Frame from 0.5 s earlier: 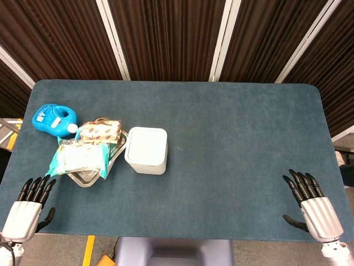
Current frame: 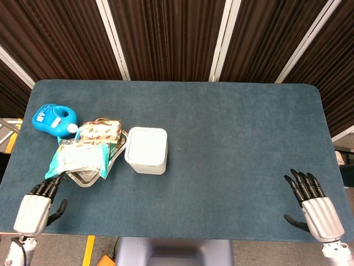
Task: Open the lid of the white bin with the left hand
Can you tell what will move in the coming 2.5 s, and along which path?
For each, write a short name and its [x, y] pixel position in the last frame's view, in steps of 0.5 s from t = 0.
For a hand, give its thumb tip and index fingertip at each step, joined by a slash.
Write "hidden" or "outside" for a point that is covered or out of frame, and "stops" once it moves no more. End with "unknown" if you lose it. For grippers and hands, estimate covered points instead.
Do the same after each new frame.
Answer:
left hand: [65, 200]/[64, 173] [107, 185]/[111, 157] [135, 180]/[141, 153] [143, 183]/[149, 155] [137, 185]/[144, 157] [109, 187]/[114, 163]

